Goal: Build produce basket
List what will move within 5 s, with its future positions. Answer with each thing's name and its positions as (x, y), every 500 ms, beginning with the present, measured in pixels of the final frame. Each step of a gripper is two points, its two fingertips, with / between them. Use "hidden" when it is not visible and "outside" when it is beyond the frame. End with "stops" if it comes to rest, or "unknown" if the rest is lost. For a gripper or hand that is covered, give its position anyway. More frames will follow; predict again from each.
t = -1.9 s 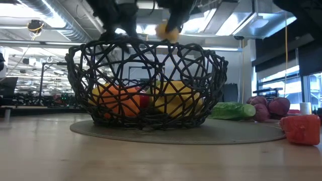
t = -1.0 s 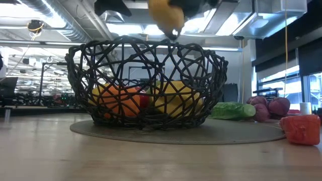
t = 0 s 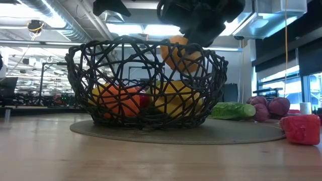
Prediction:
yellow-orange fruit: (181, 54) (180, 59) (169, 81) (156, 102) stops
robot's left gripper: (132, 13)/outside (132, 13)/outside (132, 13)/outside (126, 15)/outside (77, 22)/(86, 2) outside outside outside outside outside outside
robot's right gripper: (189, 53)/(176, 68) (193, 52)/(176, 70) (189, 51)/(173, 68) (183, 39)/(170, 54) (176, 23)/(168, 30) (175, 6)/(167, 14) outside outside outside outside outside

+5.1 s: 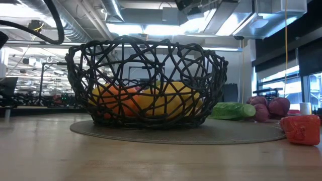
yellow-orange fruit: (157, 102) (157, 102) (157, 102) (157, 102) (157, 102) (155, 102) (153, 103) (150, 103) stops
dark red sweet potato: hidden hidden (31, 14) (71, 36) (111, 59) (129, 72) (132, 80) (135, 87) (137, 87) stops
robot's left gripper: outside outside (64, 29)/(69, 22) (131, 17)/(135, 13) (137, 44)/(141, 44) (143, 68)/(148, 67) (145, 79)/(149, 78) (145, 82)/(150, 81) (145, 82)/(152, 80) (149, 80)/(155, 78) (149, 80)/(155, 78)

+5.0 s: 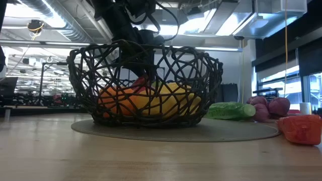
dark red sweet potato: (139, 87) (139, 87) (140, 88) (141, 88) (141, 88) (141, 88) (142, 91) (142, 95) stops
robot's left gripper: (149, 80)/(155, 78) (149, 81)/(155, 79) (148, 81)/(155, 78) (147, 81)/(153, 78) (147, 81)/(153, 78) (146, 82)/(153, 80) (146, 69)/(152, 65) (144, 46)/(149, 41) (142, 30)/(146, 24) (137, 30)/(141, 23) (138, 29)/(140, 22)
robot's right gripper: outside outside outside outside outside outside outside outside outside/(243, 13) (253, 23)/(236, 35) (203, 52)/(211, 57)

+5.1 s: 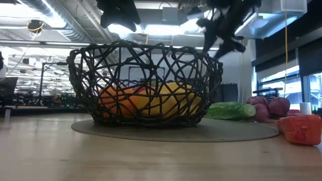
corn in green husk: (228, 111) (228, 111) (228, 111) (227, 110) (227, 110) (213, 102) (194, 70) (173, 42) (148, 28) (127, 21) (125, 35)
robot's left gripper: (138, 29)/(141, 22) (138, 28)/(141, 22) (138, 28)/(140, 20) (138, 27)/(140, 20) (138, 27)/(140, 20) (138, 27)/(140, 20) (138, 28)/(140, 22) (114, 18)/(116, 13) (105, 16)/(106, 11) (98, 3)/outside outside
robot's right gripper: (202, 57)/(211, 62) (200, 88)/(209, 91) (206, 105)/(215, 106) (209, 113)/(215, 113) (209, 111)/(209, 111) (197, 94)/(197, 94) (185, 61)/(185, 61) (160, 24)/(160, 24) outside outside (128, 16)/(128, 16)

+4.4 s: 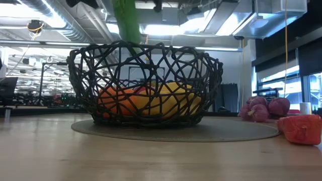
corn in green husk: (127, 18) (126, 32) (124, 47) (123, 59) (121, 60) (120, 62) stops
robot's left gripper: (99, 6)/outside outside outside outside outside outside outside (83, 15)/(82, 7) (83, 15)/(82, 7) (90, 11)/(91, 3) (99, 4)/outside
robot's right gripper: outside (127, 12)/(127, 12) (130, 22)/(130, 22) (123, 37)/(123, 37) (122, 42)/(123, 43) (121, 41)/(125, 45) (123, 22)/(129, 26) outside (192, 0)/(198, 6) (252, 39)/(254, 42) (294, 49)/(298, 51)

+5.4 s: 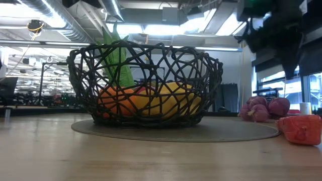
yellow-orange fruit: (150, 103) (150, 103) (150, 103) (148, 103) (145, 104) stops
orange-red carrot: (299, 130) (299, 130) (279, 128) (265, 125) (259, 114) (272, 104) (287, 75) (246, 27) (177, 23) (166, 51) (170, 72)
robot's right gripper: (286, 72)/(288, 78) (280, 71)/(263, 78) (290, 116)/(266, 116) (289, 132)/(273, 132) (273, 117)/(271, 117) (287, 98)/(285, 99) outside/(321, 69) (269, 27)/(268, 27) (180, 31)/(180, 31) (167, 56)/(167, 56) (177, 81)/(178, 81)

